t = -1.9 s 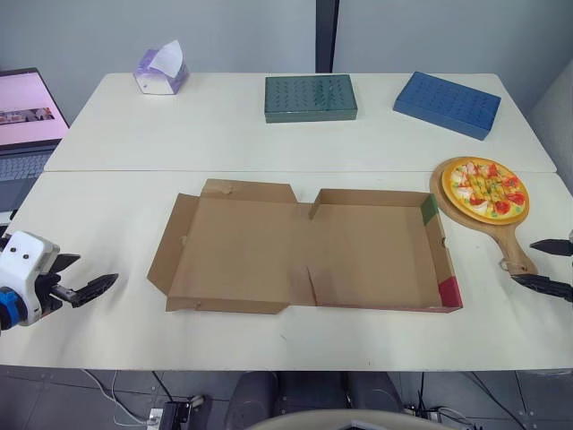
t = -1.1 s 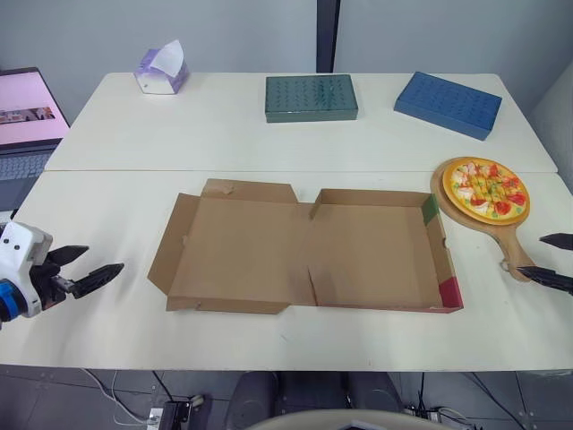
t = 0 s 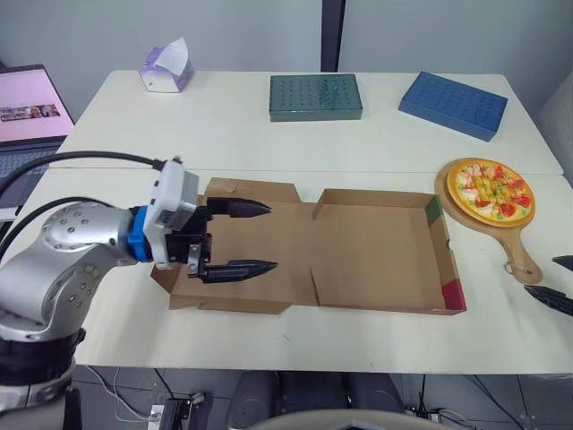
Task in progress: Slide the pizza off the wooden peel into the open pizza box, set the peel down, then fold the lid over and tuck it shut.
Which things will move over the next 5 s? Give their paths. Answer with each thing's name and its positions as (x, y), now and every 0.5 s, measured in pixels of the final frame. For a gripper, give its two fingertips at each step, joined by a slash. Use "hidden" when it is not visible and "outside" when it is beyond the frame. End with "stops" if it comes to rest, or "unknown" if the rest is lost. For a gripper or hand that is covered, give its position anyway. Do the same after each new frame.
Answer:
toy pizza: (487, 190) (491, 191) (495, 193) (491, 189) (482, 186) (456, 188) (429, 191) (405, 199) (390, 229) (379, 249) (376, 253)
wooden pizza peel: (483, 203) (487, 206) (491, 208) (488, 204) (481, 201) (459, 200) (437, 199) (423, 195) (438, 183) (471, 158) (508, 146)
left gripper: (271, 210)/(278, 264) (294, 219)/(295, 279) (316, 228)/(312, 293) (313, 220)/(313, 282) (308, 213)/(311, 274) (293, 212)/(297, 271) (279, 212)/(283, 269) (268, 212)/(272, 267) (271, 213)/(273, 268) (275, 210)/(278, 267) (287, 200)/(290, 259)
right gripper: (552, 259)/(524, 287) (525, 249)/(509, 266) (498, 240)/(494, 245) (501, 238)/(498, 242) (502, 234)/(499, 239) (496, 223)/(491, 234) (489, 213)/(483, 230) (488, 201)/(481, 223) (506, 186)/(500, 209) (538, 171)/(530, 193) (557, 182)/(549, 196)

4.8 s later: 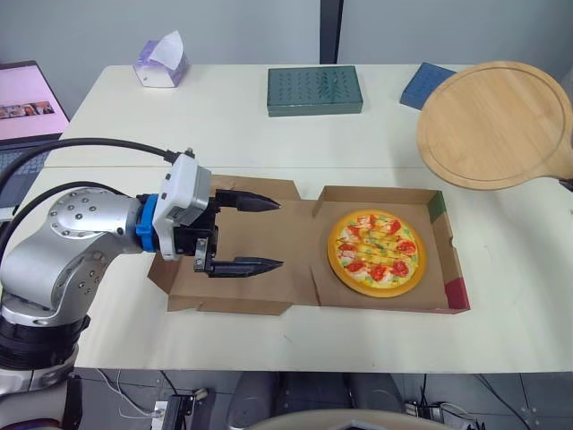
toy pizza: (376, 253) (376, 253) (376, 253) (376, 253) (376, 253) (376, 253) (376, 253) (376, 253) (376, 252) (371, 252) (355, 255)
wooden pizza peel: (508, 131) (509, 168) (512, 193) (506, 202) stops
cardboard pizza box: (308, 249) (308, 249) (308, 249) (308, 249) (308, 249) (308, 249) (308, 249) (308, 249) (305, 244) (301, 227) (301, 214)
left gripper: (280, 206)/(284, 263) (297, 190)/(300, 251) (309, 197)/(309, 261) (305, 197)/(309, 260) (256, 231)/(272, 265) (196, 273)/(227, 273) (190, 290)/(192, 293) (188, 289)/(190, 294) (184, 285)/(186, 289) (179, 241)/(181, 245) (186, 199)/(188, 202)
right gripper: (568, 163)/(559, 181) (541, 212)/(535, 218) (531, 234)/(526, 239) (538, 240)/(534, 242) (466, 215)/(467, 240) (374, 184)/(381, 238) (366, 189)/(375, 244) (370, 193)/(377, 247) (372, 187)/(379, 239) (386, 166)/(383, 190) (396, 188)/(391, 199)

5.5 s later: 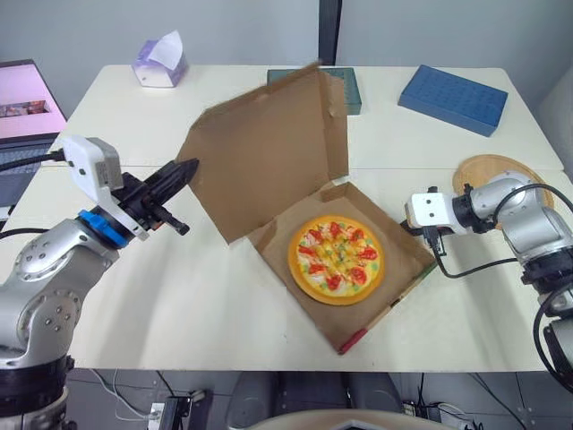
toy pizza: (336, 260) (322, 263) (308, 266) (306, 266) (306, 266) (315, 254) (319, 250) stops
cardboard pizza box: (303, 203) (305, 205) (308, 207) (310, 206) (312, 203) (330, 185) (334, 182) (332, 199) (329, 224) (327, 249) (327, 254)
left gripper: (196, 159)/(198, 163) (210, 144)/(211, 148) (224, 129)/(225, 132) (229, 123)/(230, 125) (232, 118)/(233, 121) (267, 99)/(267, 102) (266, 98)/(266, 102) (256, 128)/(256, 132) (252, 171)/(253, 174) (248, 213)/(250, 216) (234, 232)/(253, 256)
right gripper: (405, 221)/(400, 225) (406, 203)/(397, 216) (406, 185)/(394, 207) (396, 169)/(388, 184) (382, 153)/(381, 157) (402, 142)/(402, 146) (405, 147)/(405, 150) (404, 170)/(403, 174) (405, 200)/(404, 205) (407, 230)/(405, 236) (402, 237)/(368, 258)

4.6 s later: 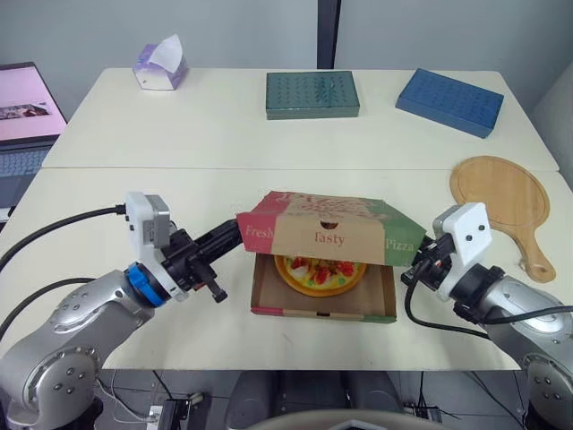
left gripper: (247, 221)/(249, 225) (230, 235)/(254, 263) (183, 180)/(194, 194) (234, 211)/(240, 220) (284, 243)/(285, 247) (297, 259)/(297, 261) (300, 267)/(300, 270) (302, 267)/(302, 269) (303, 273)/(302, 275) (300, 282)/(299, 285) (298, 285)/(297, 287)
right gripper: (407, 236)/(405, 242) (401, 237)/(359, 262) (409, 257)/(381, 288) (419, 258)/(404, 277) (429, 260)/(427, 266) (417, 270)/(417, 274) (428, 265)/(424, 274) (419, 254)/(410, 294) (390, 253)/(380, 307) (381, 258)/(372, 309) (427, 254)/(411, 293)

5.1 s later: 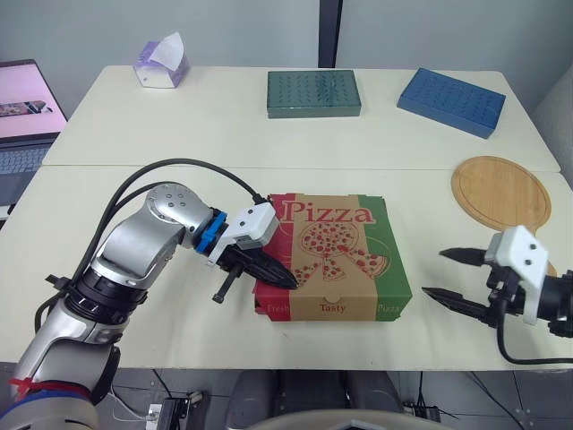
right gripper: (439, 253)/(422, 288) (402, 284)/(401, 288) (415, 268)/(409, 284) (387, 263)/(379, 312) (372, 257)/(364, 310) (373, 251)/(361, 302) (373, 261)/(363, 312) (369, 263)/(359, 315) (377, 270)/(370, 309) (386, 278)/(382, 302) (390, 287)/(390, 291)

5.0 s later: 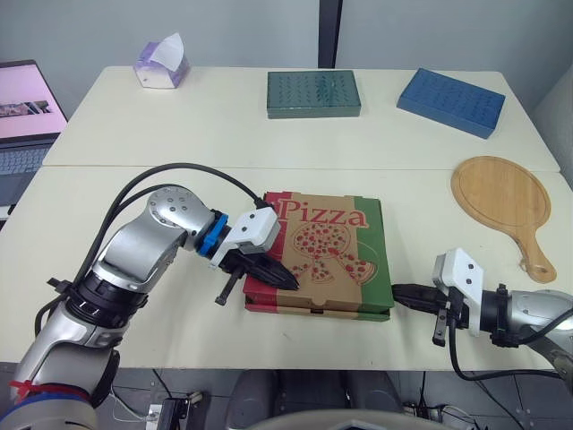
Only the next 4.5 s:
left gripper: (299, 287)/(298, 289) (298, 287)/(297, 289) (298, 279)/(297, 282) (239, 260)/(239, 263) (249, 276)/(249, 279) (253, 261)/(252, 265) (263, 260)/(263, 263) (250, 252)/(250, 255) (251, 247)/(251, 249) (238, 248)/(238, 251)
right gripper: (390, 287)/(390, 291) (408, 284)/(408, 287) (362, 282)/(362, 286) (361, 282)/(361, 286) (360, 283)/(360, 286) (358, 284)/(358, 288) (358, 284)/(358, 287) (383, 258)/(383, 261) (388, 246)/(388, 250) (399, 247)/(399, 250)

